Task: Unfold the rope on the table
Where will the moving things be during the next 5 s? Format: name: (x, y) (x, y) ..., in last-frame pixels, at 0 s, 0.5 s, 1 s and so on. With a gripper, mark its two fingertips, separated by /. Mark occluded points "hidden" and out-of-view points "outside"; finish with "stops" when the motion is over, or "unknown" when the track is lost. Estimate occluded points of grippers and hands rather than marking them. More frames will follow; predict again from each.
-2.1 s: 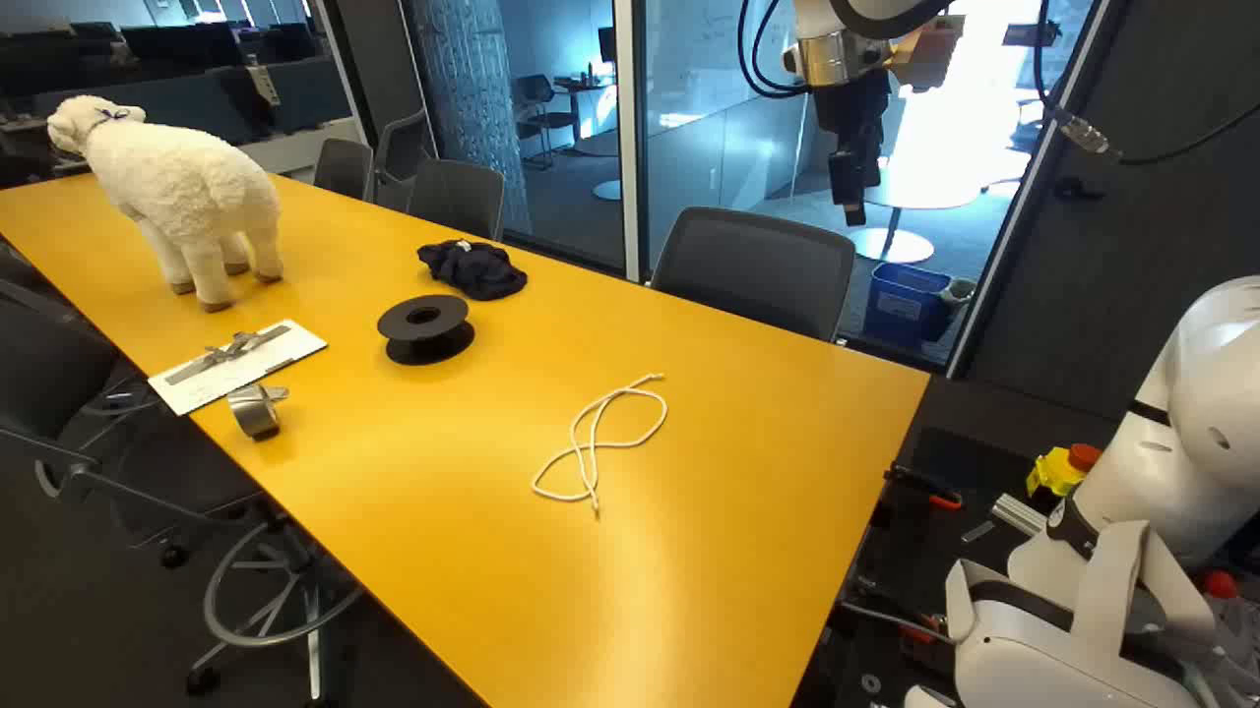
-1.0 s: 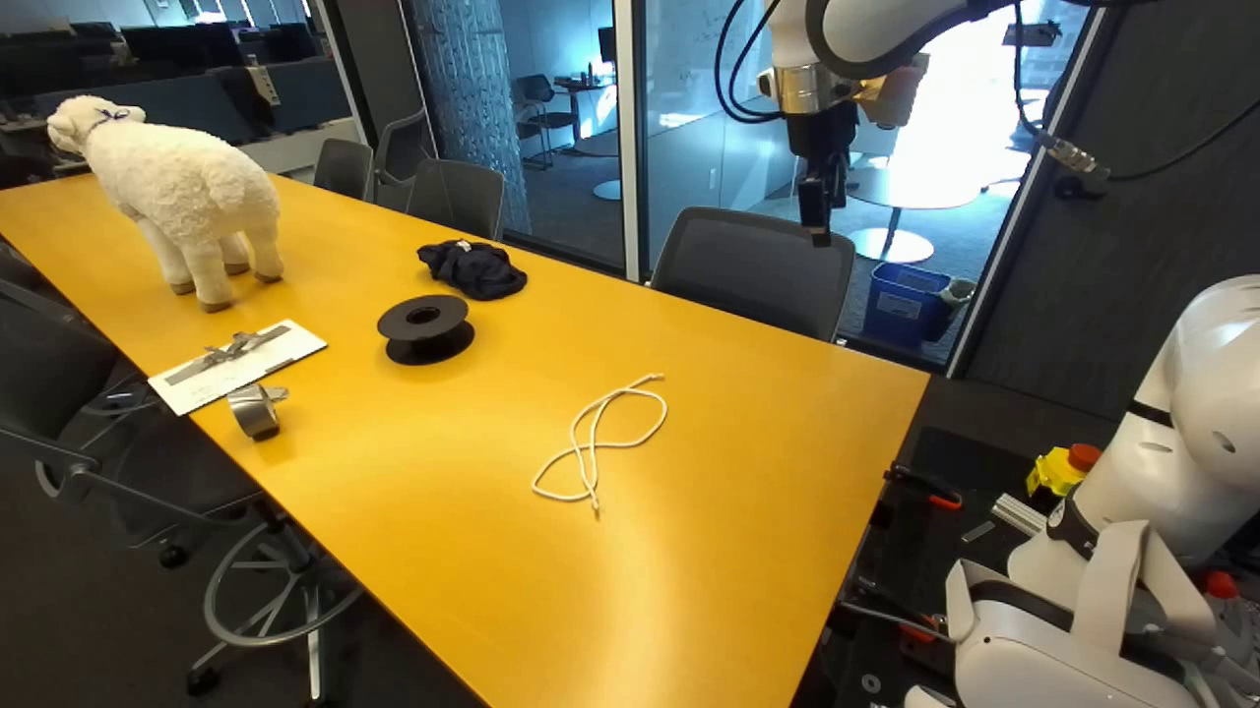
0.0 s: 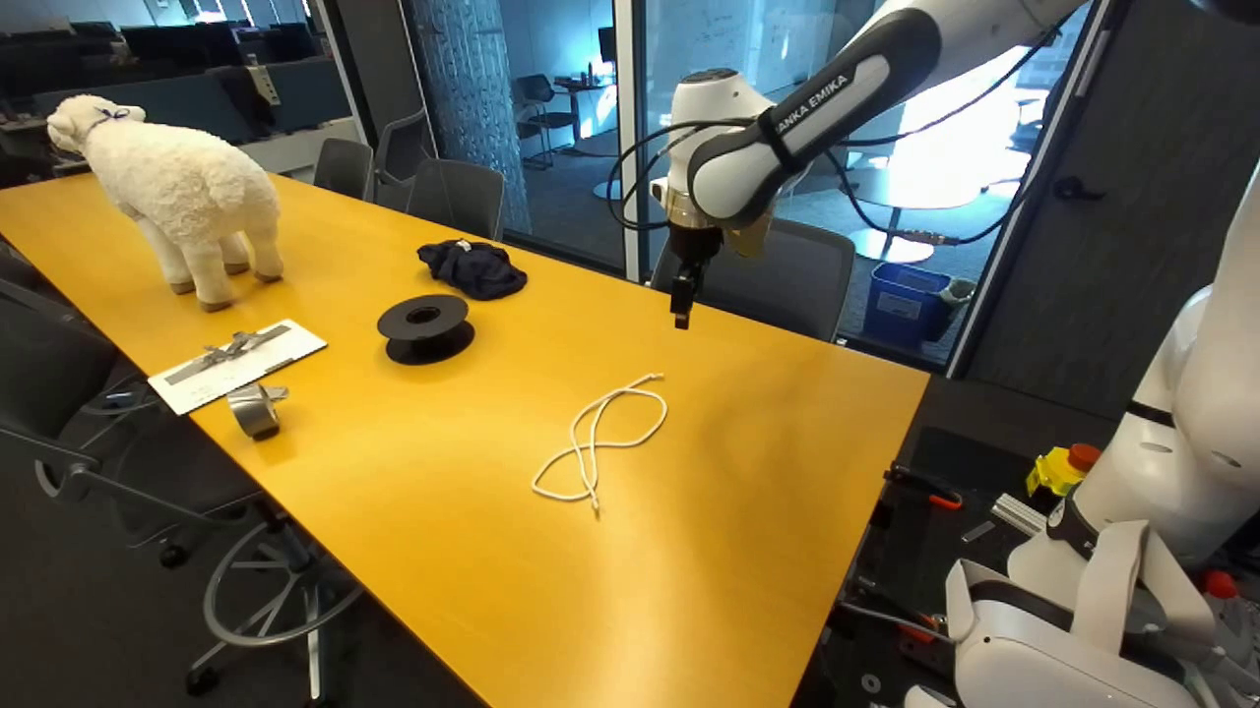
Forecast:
white rope: (598, 441) (598, 441) (598, 441) (598, 441) (598, 441) (598, 441) (598, 441) (599, 442) (609, 437) (620, 432) (636, 430)
gripper: (695, 296)/(683, 327) (674, 331)/(666, 357) (654, 354)/(648, 378) (650, 371)/(640, 394) (648, 386)/(635, 409) (647, 386)/(631, 409) (646, 392)/(634, 409) (641, 398)/(638, 402) (637, 393)/(637, 394) (657, 373)/(656, 374) (707, 369)/(706, 369)

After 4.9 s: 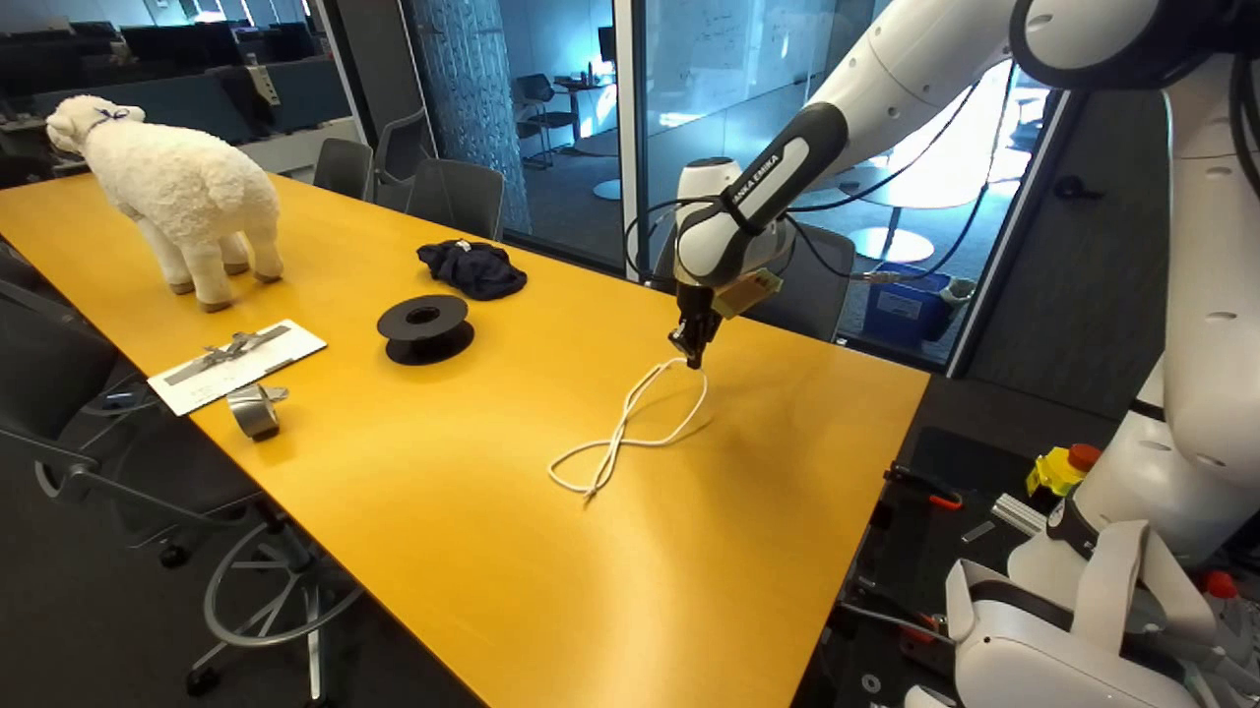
white rope: (628, 429) (658, 433) (675, 435) stops
gripper: (694, 366)/(693, 367) (746, 392)/(745, 393) (772, 413)/(771, 413) (775, 407)/(766, 410) (756, 384)/(731, 400) (707, 388)/(686, 416) (674, 407)/(671, 439) (652, 422)/(663, 453) (630, 430)/(646, 462) stops

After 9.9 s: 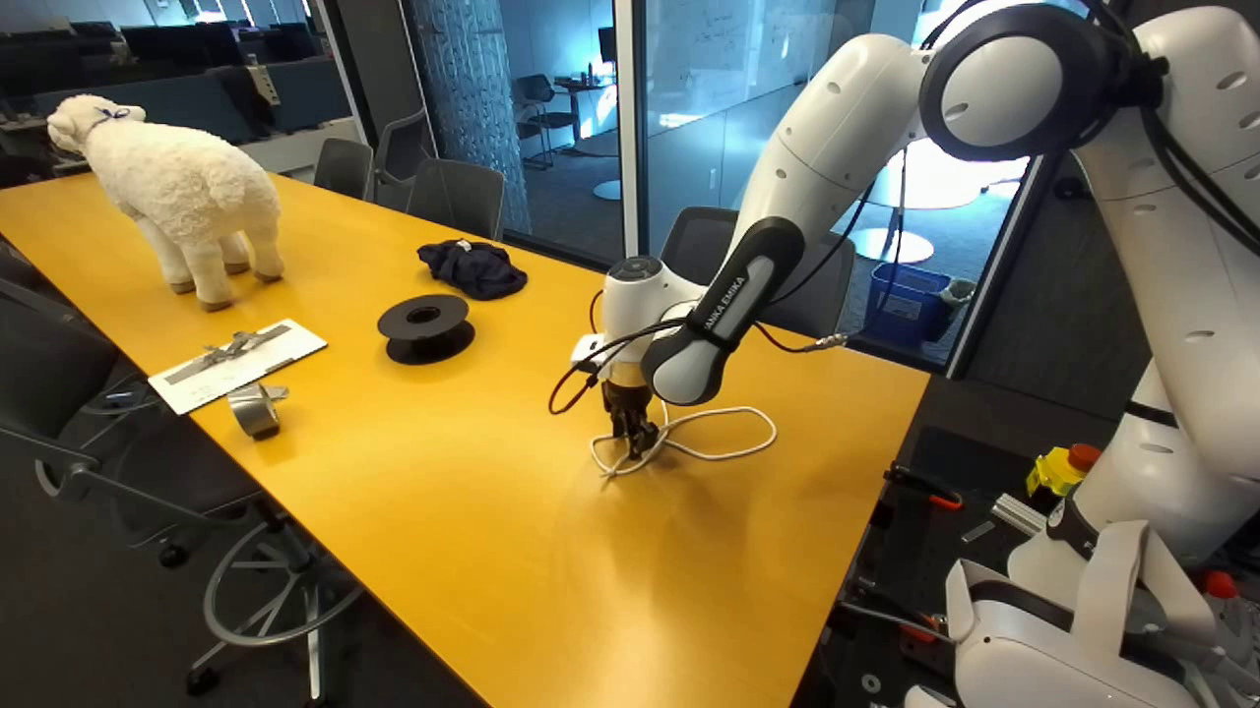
white rope: (675, 431) (676, 431) (677, 431) (677, 429) (679, 418) (688, 405) (703, 407) (707, 414) stops
gripper: (618, 436)/(635, 457) (631, 450)/(633, 451) (641, 454)/(642, 455) (643, 439)/(644, 440) (638, 379)/(639, 380) (686, 319)/(685, 321) (735, 321)/(734, 322) (742, 339)/(741, 340) (741, 342)/(728, 355) (722, 356)/(692, 379) (703, 364)/(665, 382)

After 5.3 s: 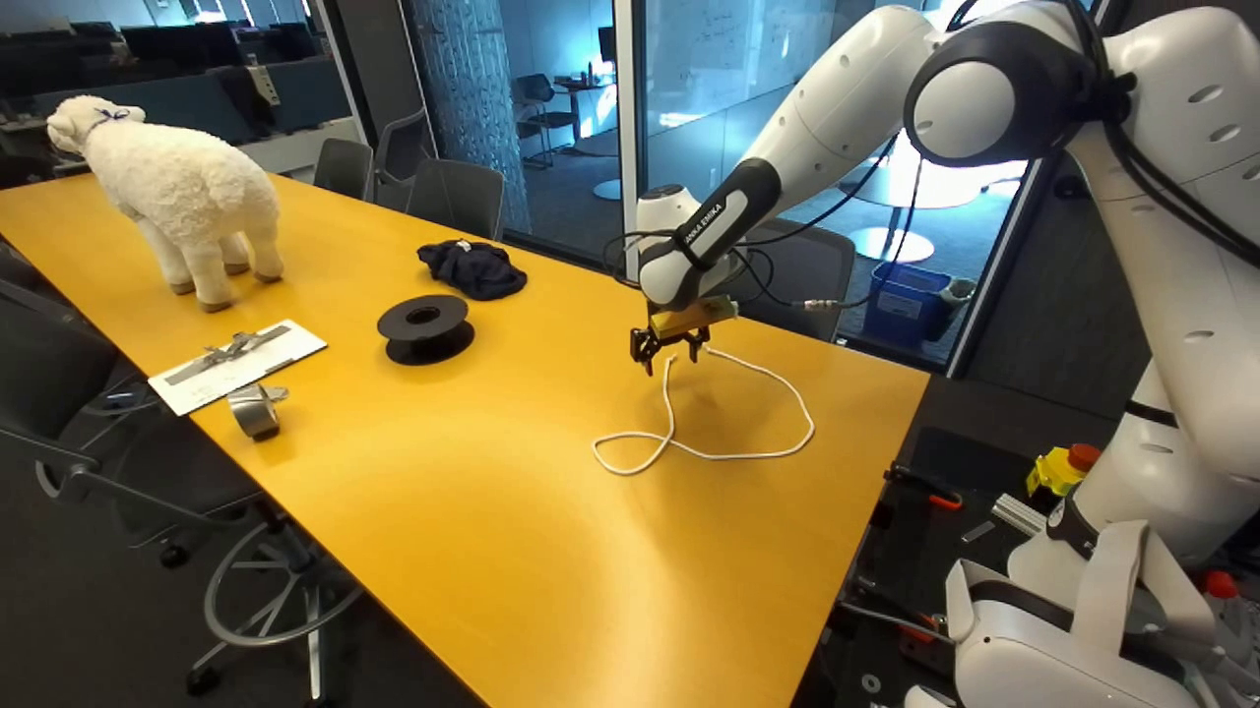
white rope: (707, 417) (707, 417) (707, 417) (707, 417) (707, 417) (707, 417) (706, 420) (698, 432) (694, 440) stops
gripper: (693, 361)/(652, 374) (688, 367)/(646, 372) (689, 372)/(647, 372) (690, 374)/(649, 373) (676, 376)/(659, 376) (669, 375)/(668, 375) (674, 377)/(673, 377) (673, 411)/(671, 410) (695, 450)/(694, 450) (728, 483)/(726, 482) (746, 497)/(744, 496)

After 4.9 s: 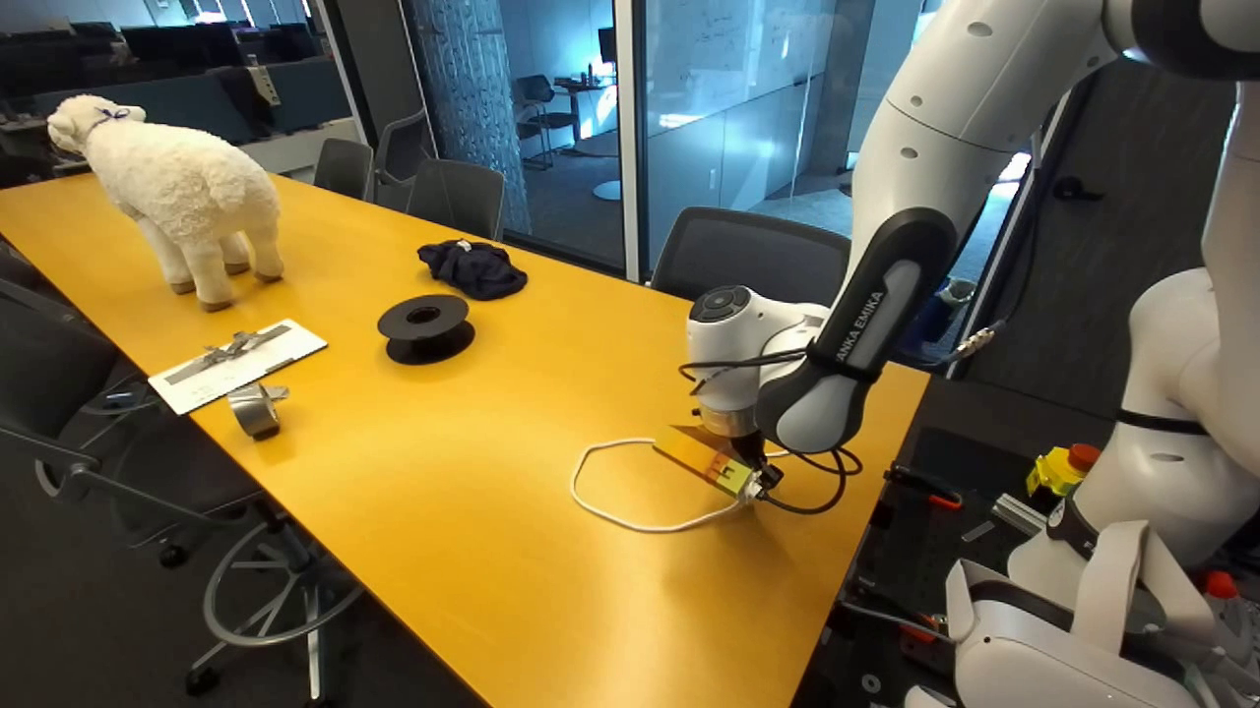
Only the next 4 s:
gripper: (745, 497)/(743, 496) (757, 493)/(730, 480) (788, 439)/(731, 430) (796, 383)/(739, 391) (851, 287)/(805, 310) (862, 238)/(831, 273) (852, 247)/(837, 278) stops

